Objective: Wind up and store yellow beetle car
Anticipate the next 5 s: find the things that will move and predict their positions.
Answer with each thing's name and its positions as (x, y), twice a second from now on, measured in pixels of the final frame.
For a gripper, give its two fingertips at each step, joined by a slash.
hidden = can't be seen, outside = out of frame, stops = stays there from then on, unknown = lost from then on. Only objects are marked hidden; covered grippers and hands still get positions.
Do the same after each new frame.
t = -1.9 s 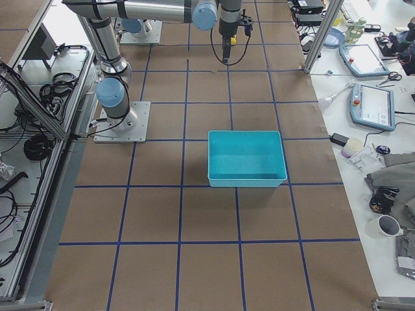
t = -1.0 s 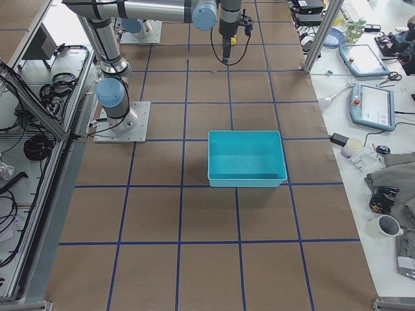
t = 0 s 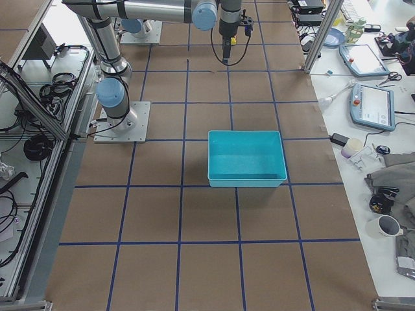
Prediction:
left gripper: (225, 63)/(226, 57) (226, 62)/(226, 56) (226, 62)/(227, 56) (226, 62)/(227, 56) (222, 60)/(223, 54) (217, 58)/(219, 52) (217, 58)/(219, 52) (219, 58)/(220, 52) stops

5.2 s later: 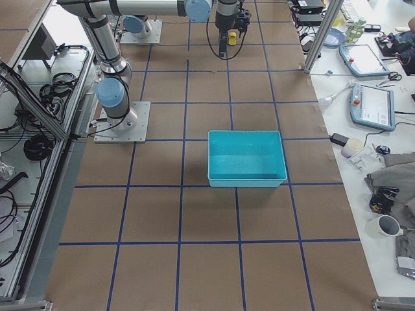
yellow beetle toy car: (232, 39) (232, 39) (232, 36) (232, 33) (232, 28) (233, 35) (235, 49) (238, 62) (247, 112) (249, 124) (251, 129)
left gripper: (221, 58)/(222, 52) (221, 57)/(222, 51) (220, 57)/(222, 51) (220, 57)/(222, 51) (220, 57)/(221, 51) (220, 57)/(221, 51) (220, 57)/(221, 51) (220, 57)/(220, 51) (219, 58)/(220, 52) (222, 63)/(223, 57) (225, 69)/(227, 62)
right gripper: (225, 37)/(240, 37) (227, 38)/(237, 38) (228, 36)/(236, 36) (229, 32)/(235, 32) (228, 28)/(235, 28) outside outside outside outside outside outside

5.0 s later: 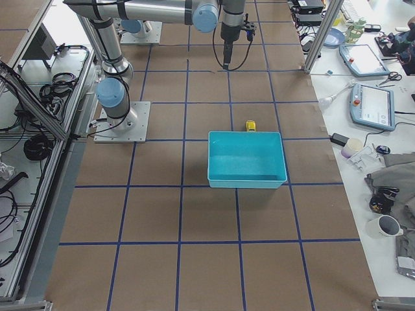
yellow beetle toy car: (251, 129) (251, 129) (251, 129) (251, 129) (251, 129) (251, 129) (252, 128) (252, 128) (252, 130) (252, 133) (249, 144)
left gripper: (226, 69)/(227, 63) (241, 87)/(245, 80) (247, 101)/(252, 95) (246, 112)/(253, 110) (246, 124)/(255, 124) (247, 127)/(256, 129) (248, 127)/(256, 129) (249, 127)/(256, 128) (248, 129)/(256, 131) (248, 132)/(257, 134) (245, 143)/(254, 146)

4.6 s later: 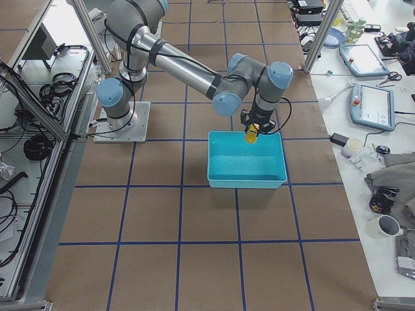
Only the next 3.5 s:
yellow beetle toy car: (252, 133) (247, 148) (244, 161) stops
left gripper: (248, 132)/(257, 135) (244, 147)/(253, 149) (240, 158)/(249, 160) (240, 139)/(247, 138) (240, 120)/(246, 115) (239, 100)/(242, 93) (234, 80)/(236, 73) (231, 69)/(233, 62)

